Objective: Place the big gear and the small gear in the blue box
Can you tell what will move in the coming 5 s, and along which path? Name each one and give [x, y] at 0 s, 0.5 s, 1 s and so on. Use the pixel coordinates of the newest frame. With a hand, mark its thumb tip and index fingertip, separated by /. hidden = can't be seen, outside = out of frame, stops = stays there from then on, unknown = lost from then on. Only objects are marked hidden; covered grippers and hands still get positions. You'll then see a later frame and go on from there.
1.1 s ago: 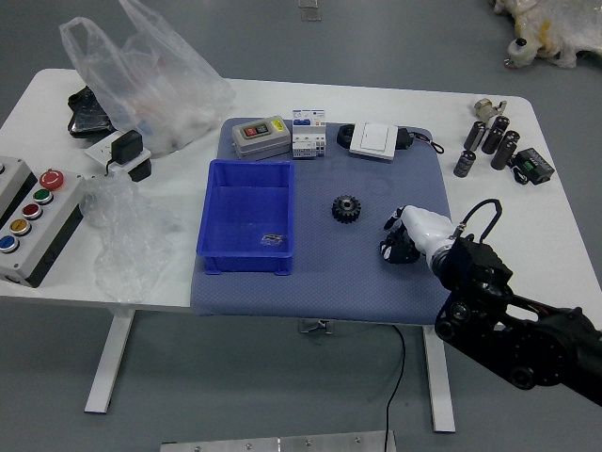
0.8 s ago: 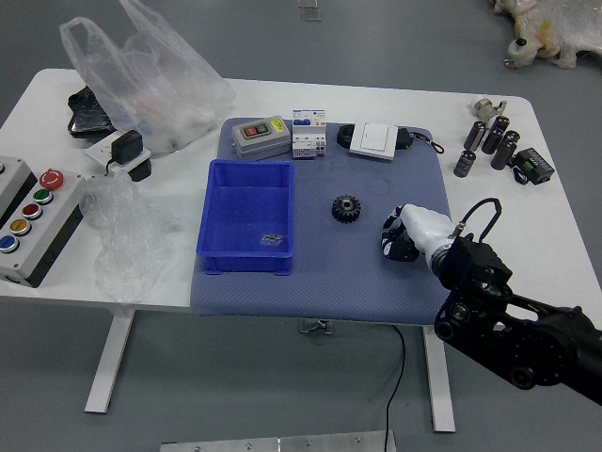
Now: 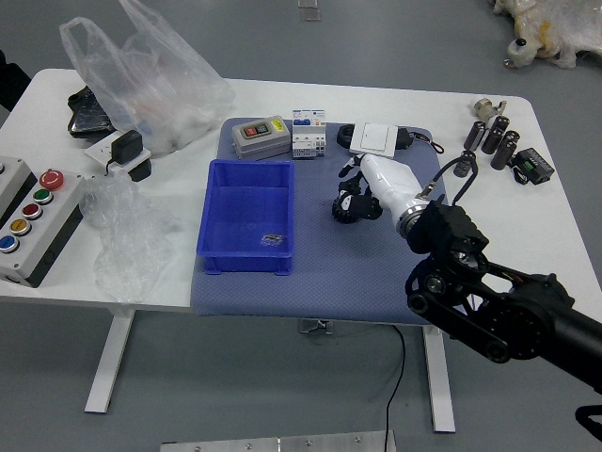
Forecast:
small black gear: [349, 187] [272, 175] [254, 230] [247, 228] [247, 228] [247, 228] [247, 228] [247, 228] [247, 228] [247, 228] [235, 232]
big black gear: [346, 209] [346, 209] [346, 209] [346, 209] [346, 209] [346, 208] [347, 200] [331, 175] [278, 175] [273, 209] [262, 218]
white and black robot hand: [342, 194]/[340, 175] [266, 184]/[261, 166] [244, 193]/[235, 170] [292, 193]/[289, 145] [326, 199]/[332, 156] [334, 218]/[344, 186] [341, 214]/[347, 185] [328, 191]/[332, 159] [278, 194]/[276, 155] [274, 225]/[266, 188] [272, 194]/[278, 129]

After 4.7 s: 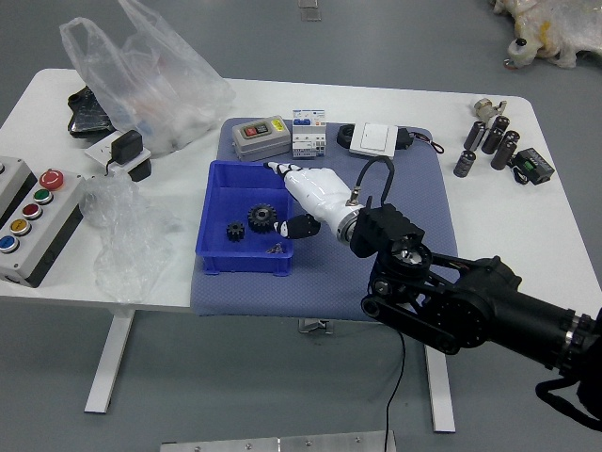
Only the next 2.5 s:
white and black robot hand: [276, 226]/[264, 165] [269, 172]/[287, 105] [387, 133]/[400, 98] [490, 108]/[500, 95] [539, 104]/[546, 95] outside

